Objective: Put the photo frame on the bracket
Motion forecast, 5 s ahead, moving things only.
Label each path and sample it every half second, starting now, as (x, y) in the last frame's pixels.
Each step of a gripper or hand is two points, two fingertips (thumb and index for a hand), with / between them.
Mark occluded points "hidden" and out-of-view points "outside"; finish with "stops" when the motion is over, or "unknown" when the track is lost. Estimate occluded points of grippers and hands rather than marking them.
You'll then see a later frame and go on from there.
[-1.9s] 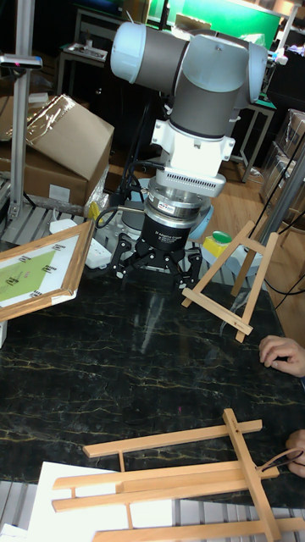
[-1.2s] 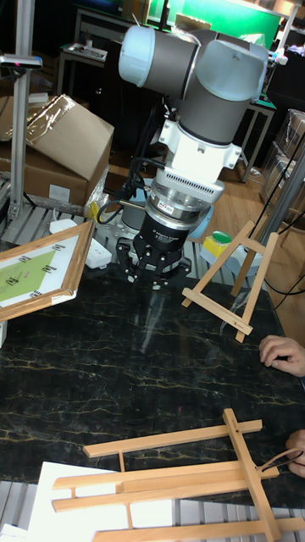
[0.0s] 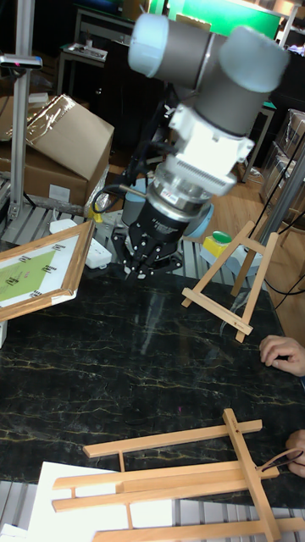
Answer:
black robot gripper: (127, 285)/(130, 286) (124, 280)/(127, 281) (114, 272)/(117, 274) (103, 265)/(105, 267) (93, 259)/(96, 261) (92, 257)/(95, 259) (94, 257)/(99, 262) (98, 259)/(106, 268) (96, 258)/(107, 269) (88, 253)/(102, 266) (80, 247)/(97, 262)

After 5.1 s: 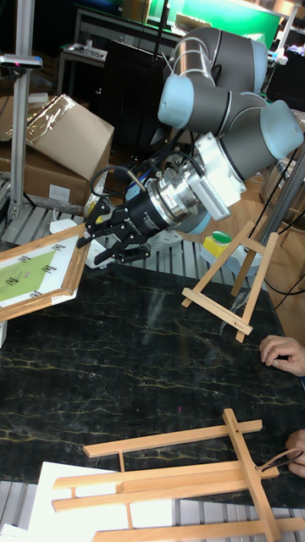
wooden photo frame: (11, 281) (11, 281) (11, 281) (10, 280) (10, 280) (6, 277) (4, 275) (2, 272) (1, 269) (1, 265) (3, 261)
black robot gripper: (79, 246)/(96, 261) (71, 252)/(88, 266) (65, 253)/(81, 268) (59, 254)/(75, 269) (55, 255)/(70, 269) (48, 252)/(61, 264) (43, 249)/(53, 259) (39, 248)/(45, 253) (38, 244)/(42, 249) (37, 241)/(42, 245) (40, 234)/(45, 238)

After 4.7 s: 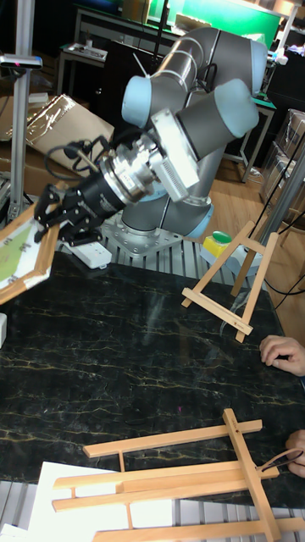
wooden photo frame: (0, 265) (4, 259) (7, 253) (9, 248) (7, 244) (8, 239) (15, 236) (22, 233) (27, 235) (27, 242) (28, 248)
black robot gripper: (37, 240)/(41, 244) (42, 229)/(47, 233) (47, 218)/(52, 222) (49, 208)/(54, 211) (46, 199)/(51, 202) (47, 193)/(52, 196) (53, 191)/(58, 194) (60, 188)/(65, 191) (65, 191)/(70, 194) (67, 200)/(72, 203) (69, 208)/(73, 210)

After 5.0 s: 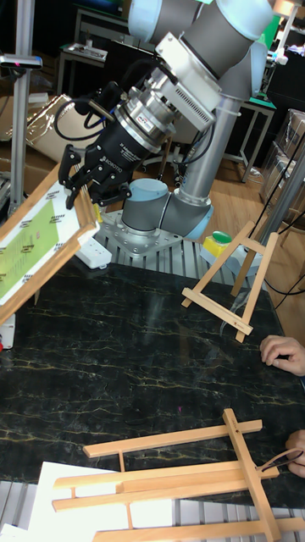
wooden photo frame: (28, 248) (26, 251) (31, 248) (46, 235) (61, 230) (81, 224) (100, 223) (132, 236) (165, 248) (169, 253) (165, 258)
white box with red button: (2, 328) (3, 328) (7, 327) (17, 325) (23, 325) (30, 325) (34, 325) stops
black robot gripper: (69, 208)/(73, 210) (68, 212)/(73, 214) (72, 208)/(78, 210) (85, 192)/(90, 194) (98, 186)/(103, 188) (116, 181)/(121, 183) (132, 180)/(137, 182) (157, 191)/(162, 192) (182, 202)/(187, 202) (185, 206)/(190, 206) (183, 210)/(187, 209)

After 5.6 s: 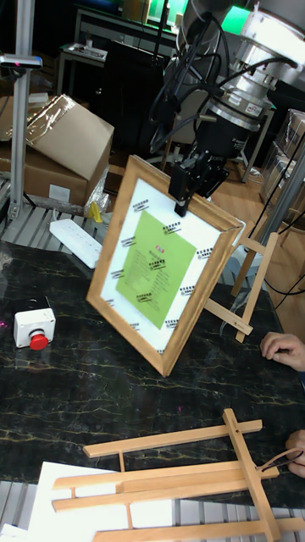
wooden photo frame: (160, 264) (170, 258) (183, 251) (190, 246) (194, 241) (197, 236) (198, 236) (197, 242) (199, 239) (205, 224) (212, 210)
small wooden easel bracket: (237, 282) (237, 282) (237, 282) (237, 282) hidden hidden hidden hidden hidden hidden (207, 262)
black robot gripper: (180, 215)/(183, 213) (190, 209)/(194, 207) (203, 201)/(206, 199) (210, 196)/(213, 194) (214, 192)/(218, 190) (219, 188)/(222, 186) (222, 187)/(224, 185) (220, 193)/(222, 190) (223, 190)/(225, 187) (230, 176)/(232, 174) (237, 163)/(239, 160)
human hand on the left: (274, 356)/(268, 358) (274, 355)/(268, 357) (274, 354)/(268, 355) (268, 346)/(262, 346) (252, 326)/(247, 323) (236, 307)/(231, 300) (234, 303)/(230, 298) (253, 323)/(250, 326) (261, 331)/(258, 338) (262, 330)/(259, 338) (263, 329)/(261, 339)

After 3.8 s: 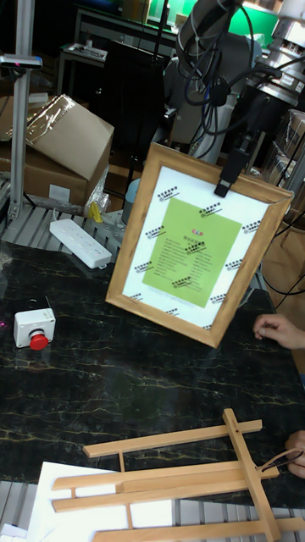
wooden photo frame: (196, 245) (203, 230) (209, 216) (214, 204) (218, 207) (222, 209) (224, 212) (222, 215) (221, 218) (224, 219) (228, 219)
small wooden easel bracket: hidden hidden hidden (207, 262) (207, 262) (207, 262) (208, 263) (212, 266) (216, 270) (215, 270) (213, 270)
black robot gripper: (220, 195)/(222, 192) (227, 182)/(229, 179) (234, 168)/(236, 166) (240, 157)/(242, 155) (243, 160)/(244, 158) (245, 163)/(247, 161) (247, 166)/(248, 164) (245, 170)/(246, 168) (243, 174)/(244, 172) (246, 174)/(247, 172) (250, 174)/(252, 172)
human hand on the left: (260, 331)/(258, 338) (262, 330)/(259, 338) (263, 329)/(260, 339) (264, 329)/(261, 339) (254, 322)/(249, 326) (244, 315)/(236, 313) (235, 310)/(225, 303) (233, 314)/(223, 309) (231, 317)/(220, 315) (229, 318)/(217, 315) (226, 318)/(214, 314)

